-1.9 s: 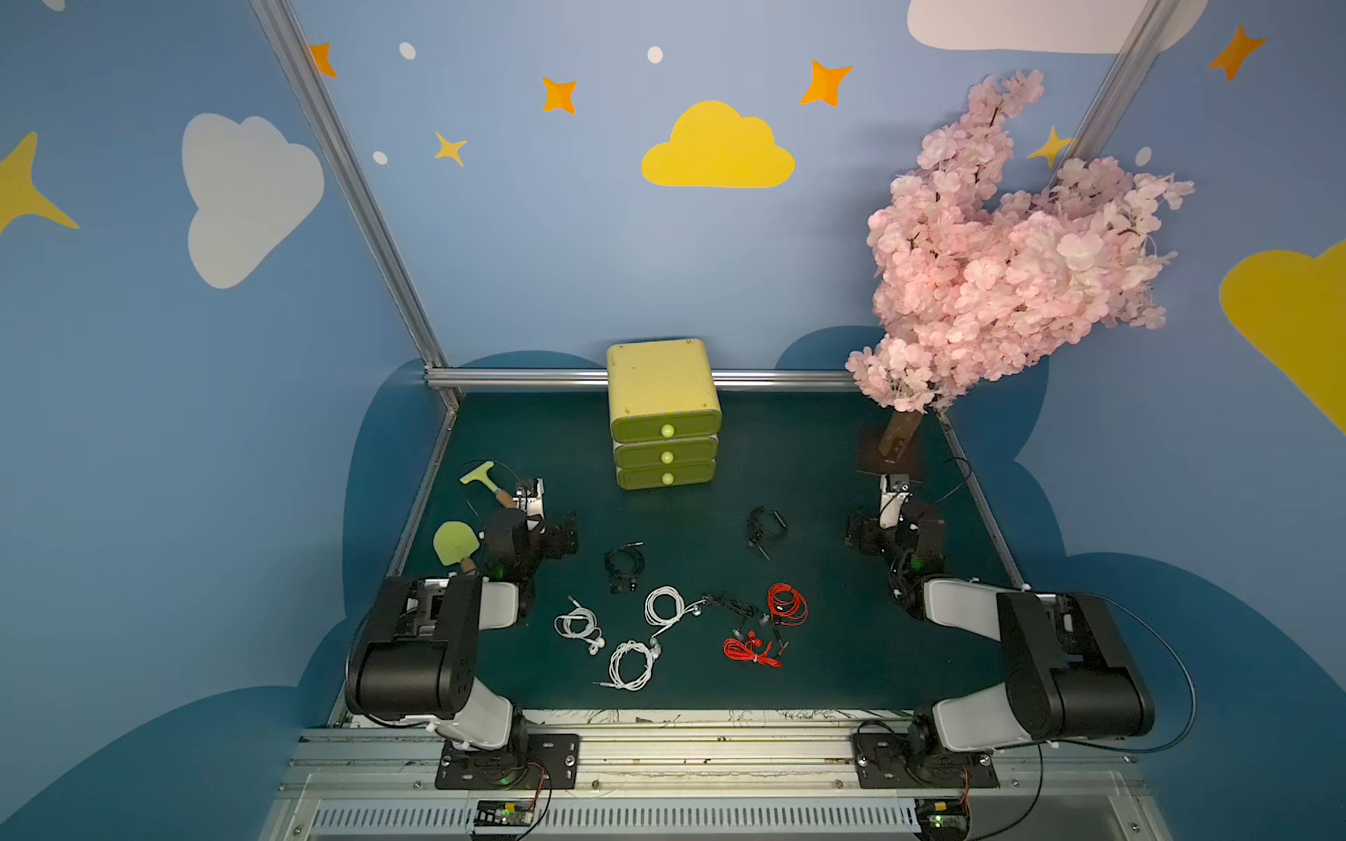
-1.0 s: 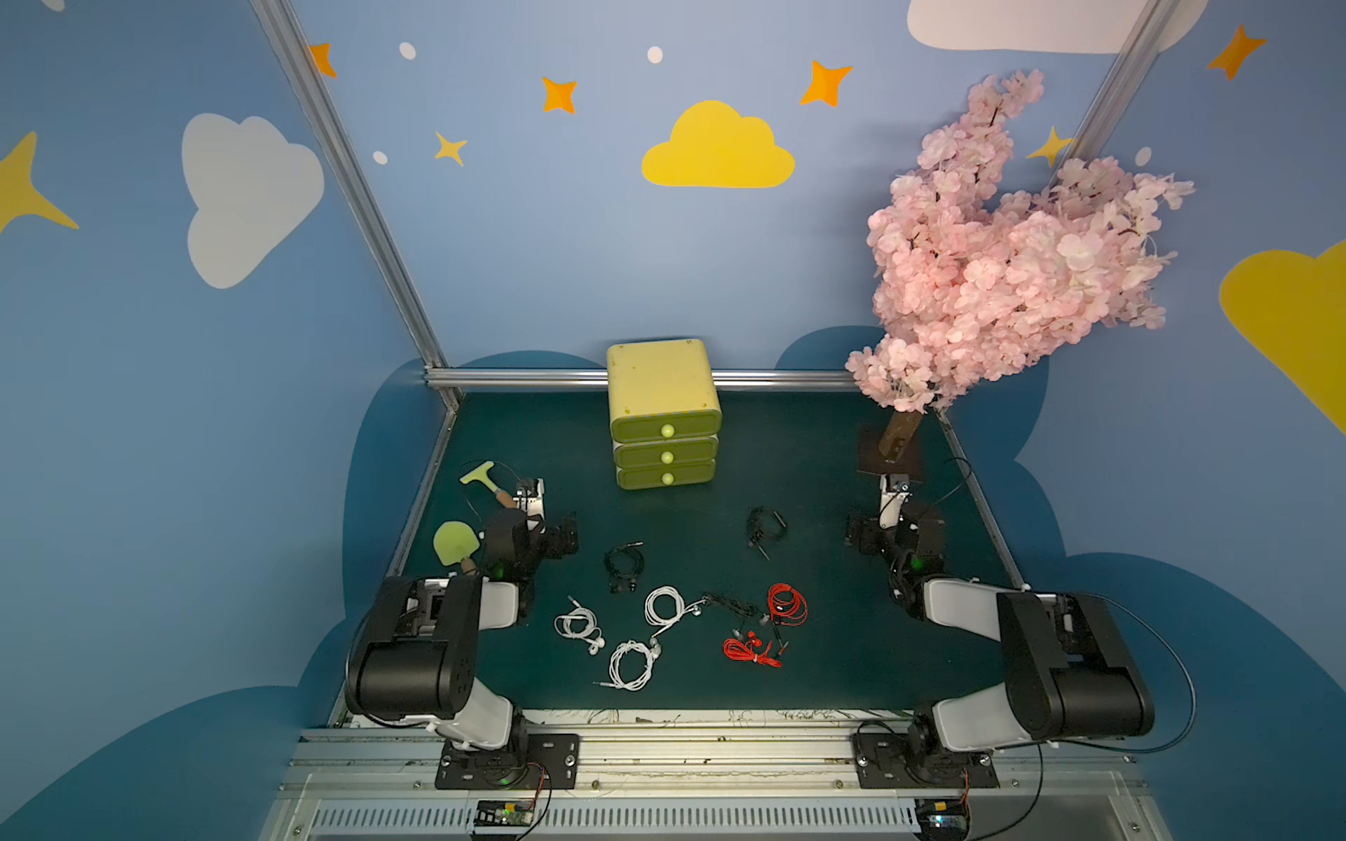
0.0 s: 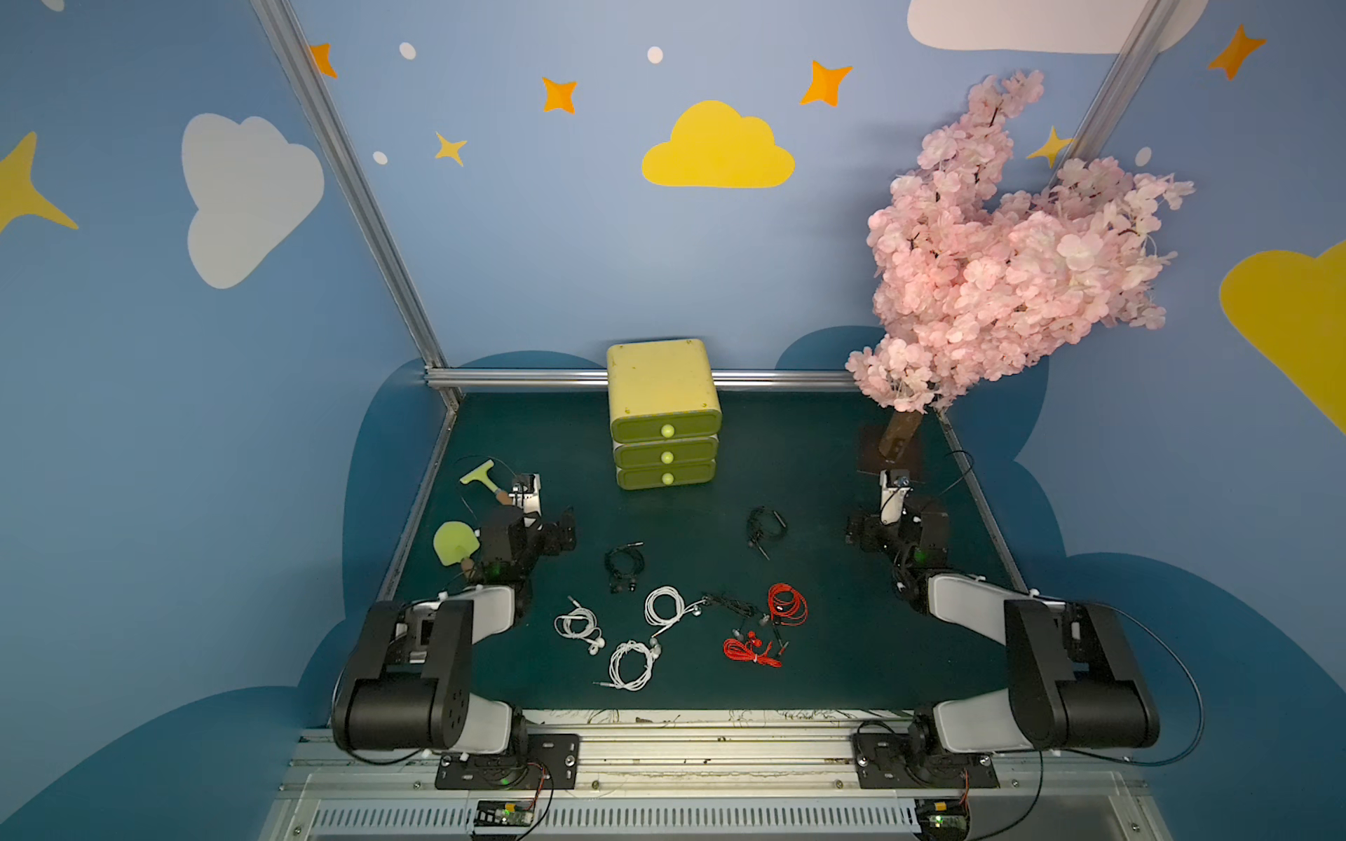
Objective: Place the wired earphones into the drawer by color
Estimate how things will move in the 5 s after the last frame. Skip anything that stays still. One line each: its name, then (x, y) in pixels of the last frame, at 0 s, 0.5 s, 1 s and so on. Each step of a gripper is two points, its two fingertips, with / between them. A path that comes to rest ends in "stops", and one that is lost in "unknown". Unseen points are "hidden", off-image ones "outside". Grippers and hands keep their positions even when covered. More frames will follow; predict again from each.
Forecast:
green drawer with round knob: (663, 402) (663, 402) (665, 401) (667, 400) (671, 399) (684, 397) stops
left gripper: (574, 521)/(574, 542) (555, 460)/(564, 490) (586, 442)/(594, 465) (617, 424)/(624, 440) (646, 411)/(653, 422) (668, 416)/(677, 428) (676, 414)/(686, 430) (664, 405)/(670, 426) (652, 395)/(656, 422) stops
right gripper: (848, 517)/(848, 538) (858, 481)/(854, 509) (835, 489)/(831, 516) (812, 496)/(809, 524) (788, 499)/(787, 526) (762, 481)/(766, 509) (740, 463)/(746, 489) (723, 443)/(730, 466) (707, 424)/(715, 443) stops

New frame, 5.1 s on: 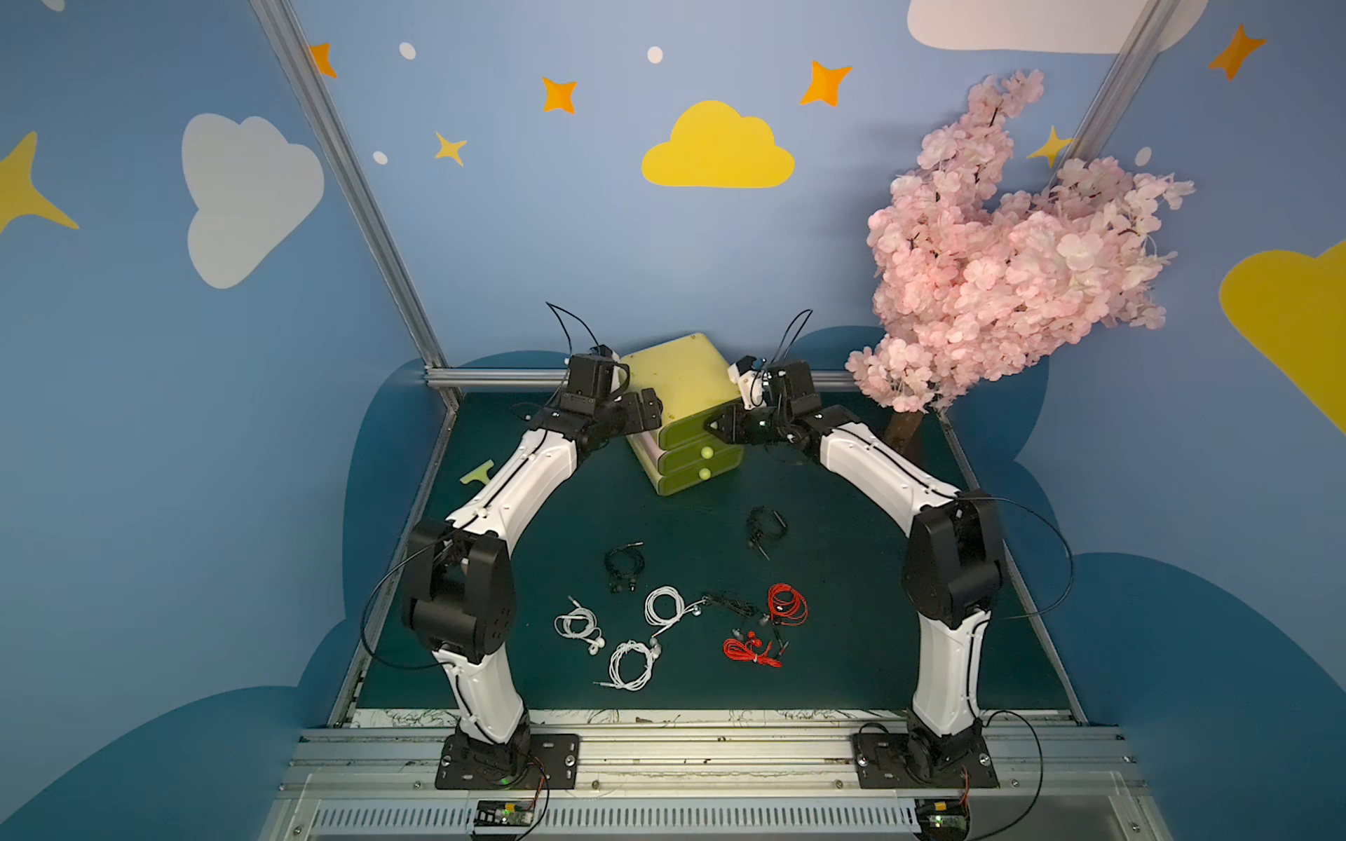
green drawer with round knob: (688, 397) (696, 412) (710, 432) (715, 437) stops
left gripper: (658, 395)/(663, 420) (658, 395)/(663, 420) (658, 395)/(663, 420) (658, 395)/(663, 420) (647, 391)/(653, 420) (620, 472)/(624, 502) (626, 526)/(627, 562) (636, 546)/(633, 579) (637, 551)/(633, 580) (635, 555)/(631, 578) (631, 563)/(629, 574)
right gripper: (707, 425)/(711, 433) (715, 437)/(719, 446) (733, 459)/(737, 467) (738, 464)/(742, 473) (754, 473)/(760, 497) (767, 521)/(769, 553) (772, 540)/(774, 572) stops

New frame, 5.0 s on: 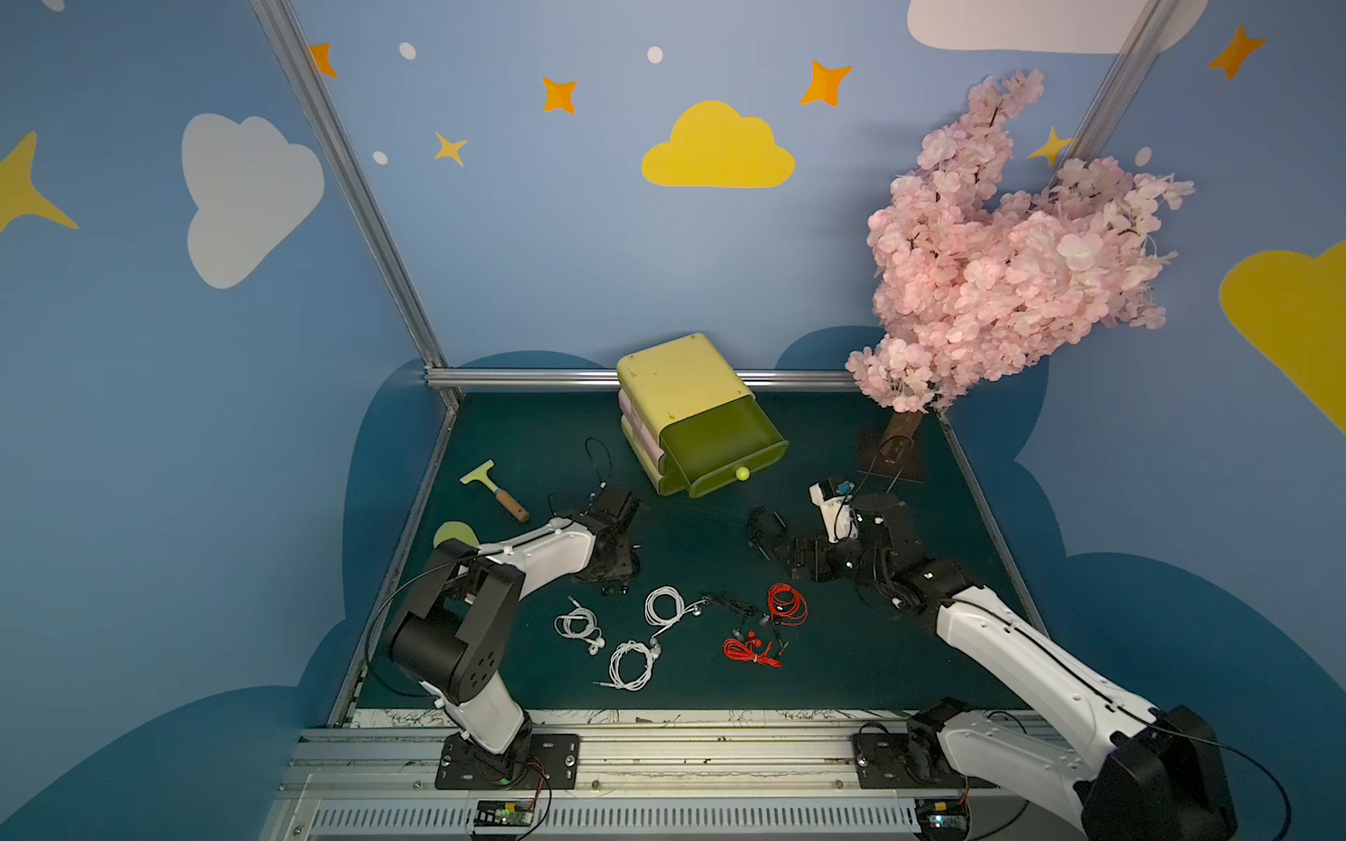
black coiled earphones: (623, 566) (621, 543) (628, 506) (669, 439) (717, 421) (722, 432) (716, 442) stops
left gripper: (631, 563)/(629, 574) (624, 541)/(622, 552) (623, 505)/(621, 516) (656, 440)/(655, 452) (708, 420)/(706, 432) (726, 422)/(722, 438) (731, 417)/(730, 448) (699, 463)/(696, 500) (654, 524)/(652, 562) (643, 536)/(641, 571) (639, 534)/(637, 570)
right gripper: (778, 540)/(778, 574) (781, 544)/(781, 577) (782, 547)/(782, 580) (784, 548)/(784, 582) (789, 552)/(789, 586) (788, 556)/(788, 590) (773, 576)/(776, 608) (746, 601)/(756, 632) (726, 606)/(739, 635) (722, 602)/(735, 627) (724, 601)/(732, 615)

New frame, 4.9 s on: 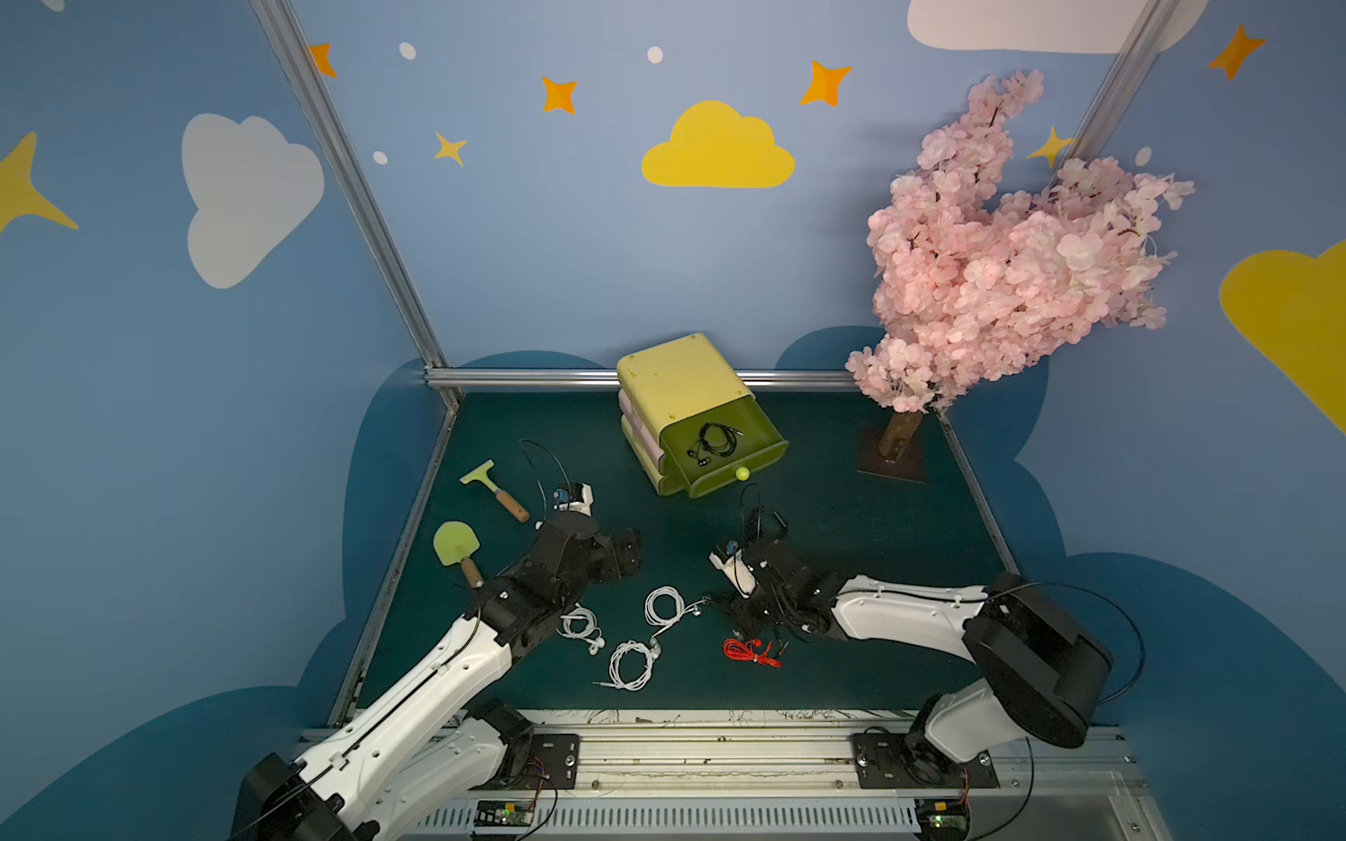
black bundled earphones: (730, 608) (734, 590) (737, 573) (743, 544) (757, 467) (729, 431) (717, 431) (710, 445) stops
right gripper: (723, 606)/(732, 620) (726, 584)/(733, 596) (728, 562)/(733, 572) (734, 531)/(738, 539) (753, 460)/(757, 469) (728, 429)/(731, 437) (716, 429)/(718, 437) (704, 429)/(711, 451) (721, 435)/(728, 463) (743, 458)/(748, 488) (765, 493)/(768, 523)

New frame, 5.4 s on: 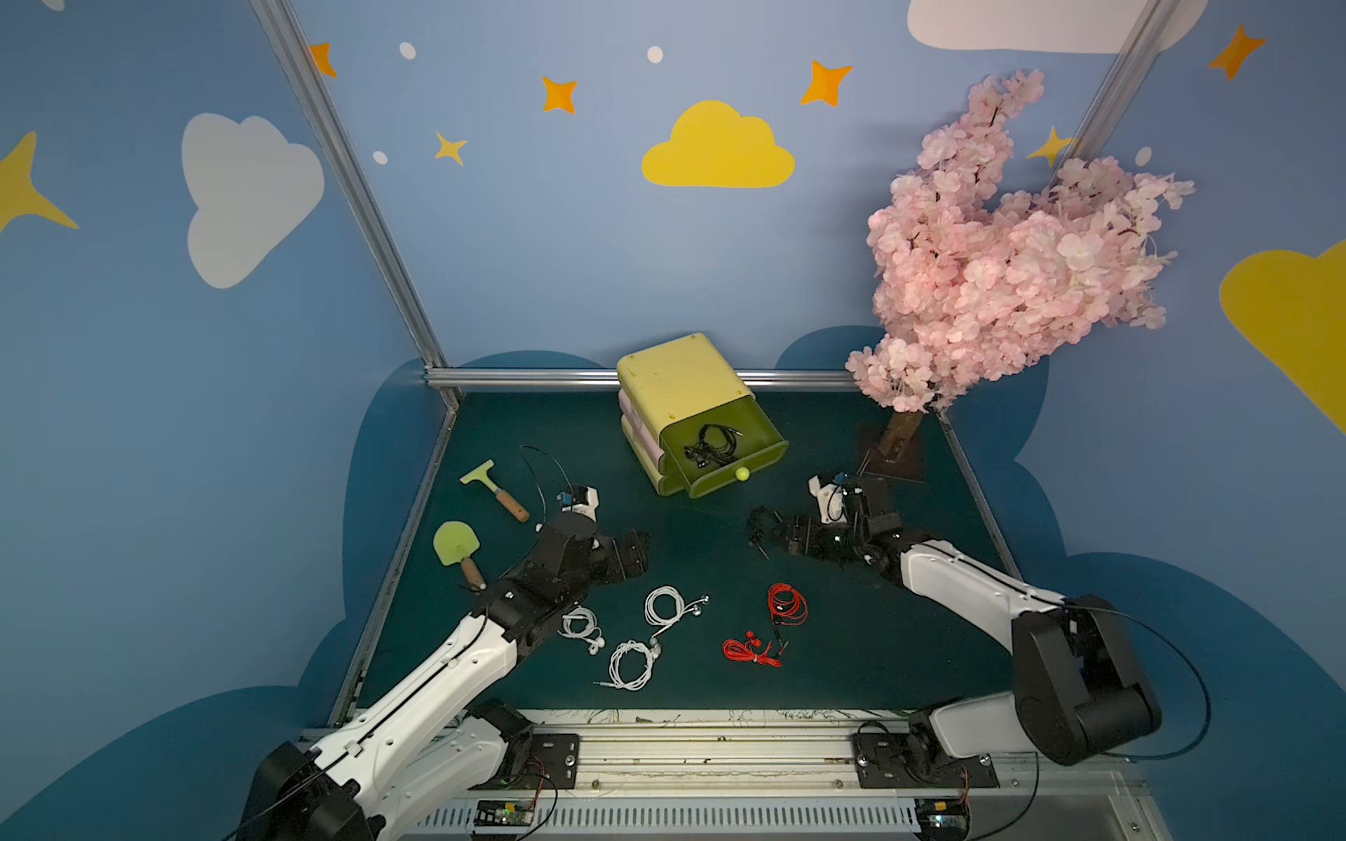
black coiled earphones: (765, 528) (765, 528) (765, 528) (761, 526) (760, 521) (765, 517) (791, 512) (795, 474) (782, 444) (751, 429) (719, 414)
right gripper: (782, 521)/(784, 551) (774, 524)/(776, 551) (770, 519)/(772, 545) (770, 524)/(770, 532) (770, 518)/(770, 526) (775, 512)/(775, 520) (802, 501)/(802, 510) (808, 461)/(808, 469) (796, 430)/(796, 438) (763, 417)/(763, 425) (730, 404)/(730, 412)

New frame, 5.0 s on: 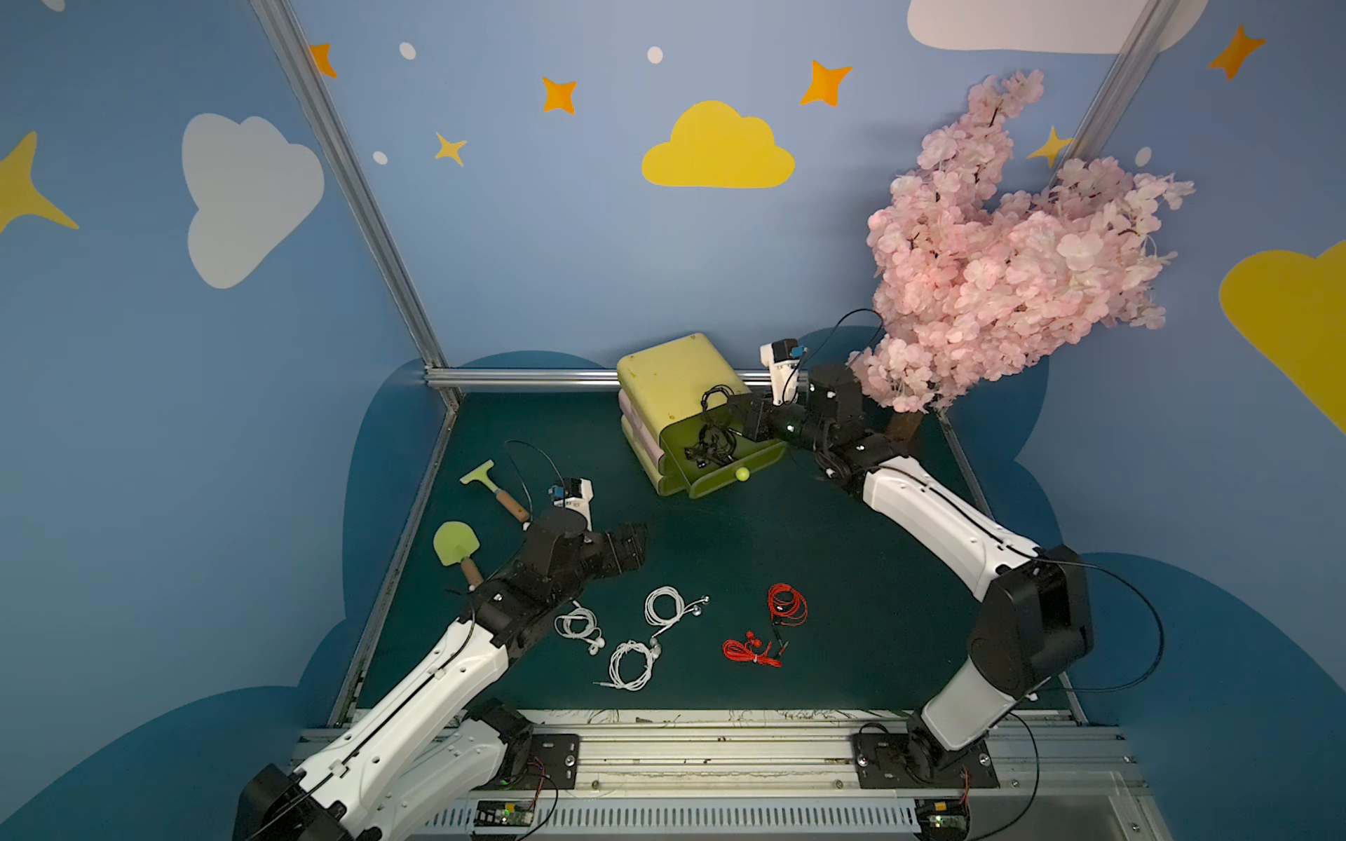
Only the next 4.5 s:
green drawer with round knob: (721, 444) (721, 444) (721, 444) (721, 444) (721, 444) (721, 444) (721, 444) (718, 440) (711, 432) (697, 411)
black coiled earphones: (719, 414) (712, 433) (709, 440) (709, 442) (709, 442) (709, 442) (709, 442) (708, 439) (705, 435) (693, 426)
left gripper: (646, 526)/(644, 563) (644, 526)/(642, 563) (644, 523)/(643, 561) (635, 475)/(642, 511) (644, 417)/(652, 448) (654, 399)/(659, 427) stops
right gripper: (730, 404)/(730, 412) (726, 423)/(728, 435) (732, 425)/(737, 451) (738, 423)/(744, 456) (750, 472)/(755, 502) (758, 481)/(760, 511) (746, 473)/(751, 501) (733, 460)/(740, 487) (721, 444)/(729, 469) (707, 423)/(716, 447)

